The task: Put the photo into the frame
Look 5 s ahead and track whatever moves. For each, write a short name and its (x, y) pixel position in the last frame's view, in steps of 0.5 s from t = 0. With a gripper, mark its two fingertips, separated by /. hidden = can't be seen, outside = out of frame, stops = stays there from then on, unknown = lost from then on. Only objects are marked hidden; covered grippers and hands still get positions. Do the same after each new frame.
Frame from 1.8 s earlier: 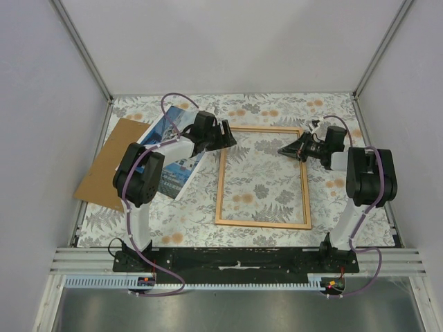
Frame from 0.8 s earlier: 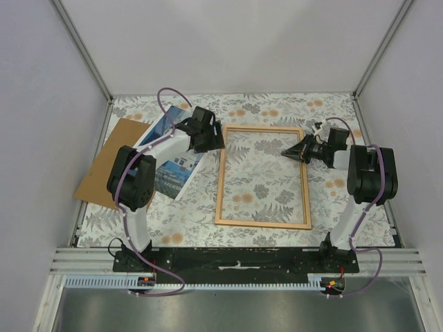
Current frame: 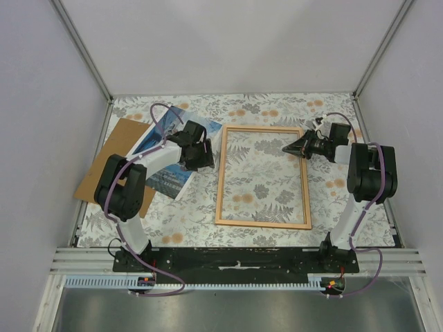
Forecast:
robot's left gripper: (198, 169)/(213, 166) (200, 179)/(214, 175) (202, 179)/(216, 176) stops

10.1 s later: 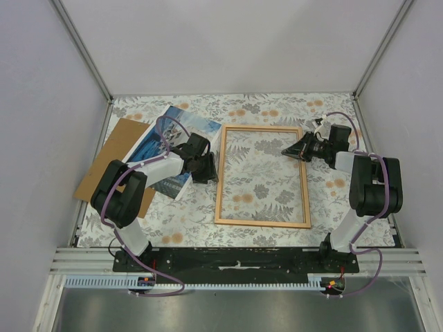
robot's left gripper: (208, 182)/(217, 180) (208, 182)/(217, 180) (208, 182)/(217, 180) (208, 182)/(217, 180) (208, 182)/(217, 180) (208, 182)/(217, 180) (208, 182)/(217, 180) (208, 182)/(217, 180) (206, 178)/(217, 175) (202, 166)/(211, 165) (213, 170)/(222, 170)
robot's right gripper: (282, 152)/(282, 153) (281, 151)/(284, 154) (282, 151)/(286, 155) (284, 151)/(291, 156) (286, 151)/(295, 156) (290, 152)/(299, 157) (292, 151)/(302, 156) (294, 151)/(304, 156) (294, 151)/(306, 155) (296, 151)/(309, 154) (297, 149)/(311, 153)

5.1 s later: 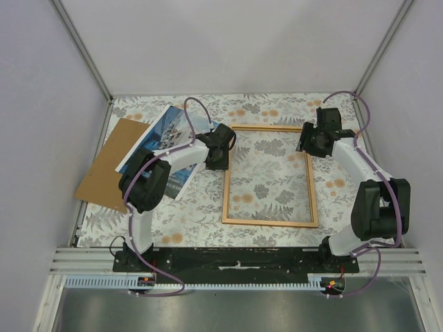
wooden picture frame: (269, 175) (283, 175) (290, 175) stops
photo print of a building: (172, 149) (172, 149) (172, 149) (172, 149) (172, 149) (172, 149) (172, 149) (171, 149) (168, 150) (169, 145) (170, 139)
robot's left gripper: (215, 169)/(224, 169) (230, 169)/(238, 169) (234, 170)/(243, 171) (166, 158)/(178, 152) (167, 204)/(174, 194) (172, 206)/(176, 197) (175, 202)/(178, 196) (176, 201)/(177, 199) (178, 198)/(178, 198) (184, 192)/(184, 192) (187, 177)/(187, 177)
robot's right gripper: (297, 149)/(311, 153) (298, 149)/(311, 153) (297, 149)/(311, 153) (240, 148)/(253, 149) (233, 159)/(246, 160) (235, 162)/(248, 163) stops

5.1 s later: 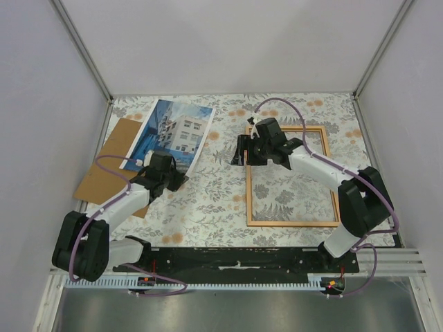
photo print of a building: (170, 138) (171, 142) (172, 144) (174, 144) (176, 143) (182, 143) (188, 142) (191, 142) (189, 140) (192, 137) (197, 134)
robot's left gripper: (186, 177)/(186, 177) (187, 181)/(187, 181) (190, 182)/(190, 182) (192, 183)/(192, 183) (184, 161)/(194, 156) (199, 156)/(211, 157) (204, 154)/(214, 158) (203, 155)/(213, 158) (201, 160)/(211, 164) (201, 158)/(208, 162) (204, 155)/(204, 155)
robot's right gripper: (232, 163)/(246, 163) (205, 167)/(219, 174) (196, 160)/(206, 169) (196, 157)/(199, 160) (202, 154)/(202, 154) (205, 147)/(205, 147) (209, 145)/(209, 145) (211, 146)/(211, 146) (209, 145)/(209, 145) (208, 141)/(208, 141) (208, 137)/(210, 138)

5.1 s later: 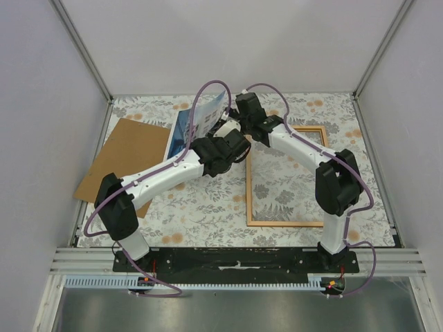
wooden picture frame: (291, 176) (291, 176) (291, 176) (291, 176) (290, 175) (285, 175) (277, 174) (273, 174) stops
photo print of a building: (198, 133) (242, 118) (255, 149) (254, 167) (249, 169) (247, 169) (244, 167) (244, 166) (248, 167) (251, 168) (258, 169)
robot's left gripper: (204, 153)/(204, 153) (228, 121)/(228, 121) (243, 149)/(243, 149) (220, 176)/(220, 176) (226, 177)/(226, 177) (221, 179)/(221, 179) (214, 179)/(214, 179) (210, 176)/(210, 176) (215, 177)/(215, 177) (220, 180)/(220, 180) (222, 187)/(230, 185)
robot's right gripper: (207, 135)/(213, 139) (277, 98)/(289, 112) (326, 129)/(340, 145) (324, 146)/(339, 162) (327, 156)/(340, 174) (314, 161)/(325, 179) (299, 159)/(311, 176) (308, 153)/(323, 169) (304, 156)/(318, 171) (301, 155)/(315, 170) (298, 156)/(313, 170)

